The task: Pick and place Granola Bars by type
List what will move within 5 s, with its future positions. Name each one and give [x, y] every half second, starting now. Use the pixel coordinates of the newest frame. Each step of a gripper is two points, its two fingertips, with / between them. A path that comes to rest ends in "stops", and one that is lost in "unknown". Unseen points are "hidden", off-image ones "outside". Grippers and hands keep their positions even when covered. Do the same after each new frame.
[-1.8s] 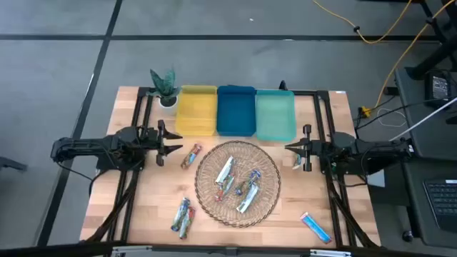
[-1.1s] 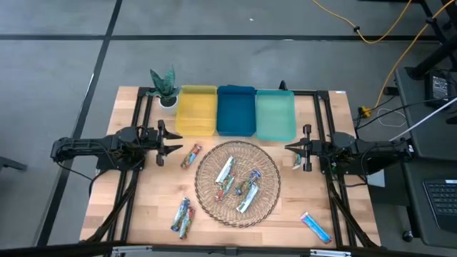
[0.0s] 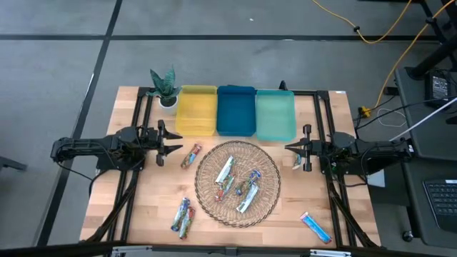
robot's left gripper: [183, 138]/[183, 146] [183, 138]/[183, 146] [183, 137]/[183, 144] [178, 124]/[178, 130] [174, 109]/[175, 116] [193, 125]/[193, 131] [194, 137]/[196, 142] [194, 145]/[196, 150] [192, 151]/[195, 157] [190, 148]/[194, 157] [192, 153]/[195, 158]
robot's right gripper: [286, 147]/[286, 146] [286, 147]/[286, 146] [286, 147]/[286, 146] [293, 139]/[293, 138] [307, 125]/[307, 123] [302, 118]/[302, 117] [289, 120]/[289, 119] stops

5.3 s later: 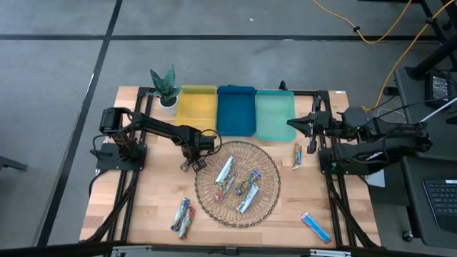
red-ended granola bar: [191, 158] [193, 157] [204, 145] [205, 129] [203, 113] [203, 101] [204, 96] [203, 102] [202, 111] [202, 116] [202, 117]
robot's left gripper: [192, 157]/[193, 159] [195, 156]/[196, 157] [208, 143]/[209, 144] [206, 131]/[206, 132] [206, 110]/[206, 111] [204, 92]/[205, 93] [204, 91]/[205, 92] [205, 98]/[206, 98] [203, 109]/[203, 110] [200, 115]/[201, 116] [199, 114]/[202, 117]
robot's right gripper: [287, 123]/[287, 122] [287, 123]/[287, 122] [287, 123]/[287, 121] [287, 123]/[287, 121] [283, 124]/[284, 123] [281, 125]/[281, 124] [281, 126]/[281, 124] [281, 131]/[281, 129] stops

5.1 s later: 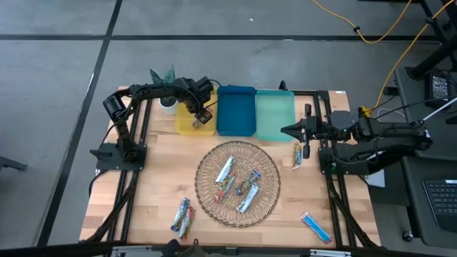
blue-ended granola bar: [181, 214] [181, 214] [181, 214] [181, 214] [181, 214] [181, 214] [181, 214] [181, 214] [181, 209] [183, 196] [191, 177]
robot's left gripper: [200, 114]/[202, 117] [210, 107]/[213, 110] [215, 109]/[218, 112] [215, 138]/[217, 142] [201, 183]/[202, 188] [178, 208]/[181, 212] [176, 216]/[183, 224] [175, 217]/[181, 223] [177, 220]/[178, 220] [177, 206]/[177, 207] [190, 179]/[191, 180]

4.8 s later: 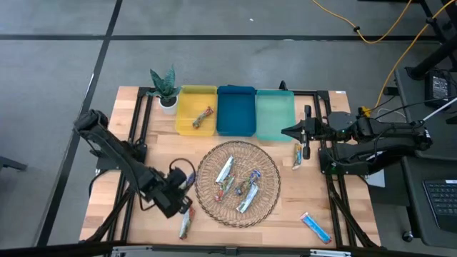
blue-ended granola bar: [184, 188] [203, 159] [216, 138] [226, 123] [235, 109] [237, 110] [237, 115] [236, 121] [236, 124] stops
robot's left gripper: [184, 193]/[184, 193] [200, 163]/[200, 164] [215, 135]/[215, 135] [229, 116]/[229, 116] [232, 110]/[233, 111] [232, 113]/[233, 113] [232, 119]/[232, 119] [231, 125]/[231, 126] [231, 128]/[231, 128] [230, 127]/[231, 128] [232, 123]/[233, 125]
robot's right gripper: [282, 132]/[282, 131] [281, 132]/[281, 130] [281, 130]/[281, 129] [282, 122]/[282, 120] stops

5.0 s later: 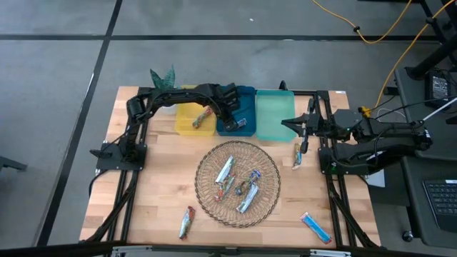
robot's left gripper: [232, 123]/[233, 125] [236, 124]/[237, 127] [237, 145]/[238, 147] [229, 183]/[230, 186] [208, 215]/[209, 218] [191, 225]/[192, 228] [185, 224]/[190, 231] [182, 220]/[190, 230] [184, 224]/[187, 228] [186, 224]/[187, 225] [196, 204]/[197, 205]

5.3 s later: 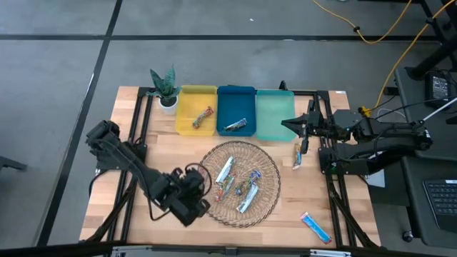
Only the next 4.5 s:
red-ended granola bar: hidden [206, 150] hidden hidden hidden [208, 101] [206, 102] [205, 104] stops
robot's left gripper: [202, 188]/[203, 189] [207, 153]/[208, 154] [211, 119]/[212, 120] [210, 92]/[211, 93] [210, 97]/[210, 97] [210, 104]/[210, 105] [205, 104]/[206, 105] [205, 107]/[206, 108] [205, 107]/[207, 109] [214, 105]/[216, 108]

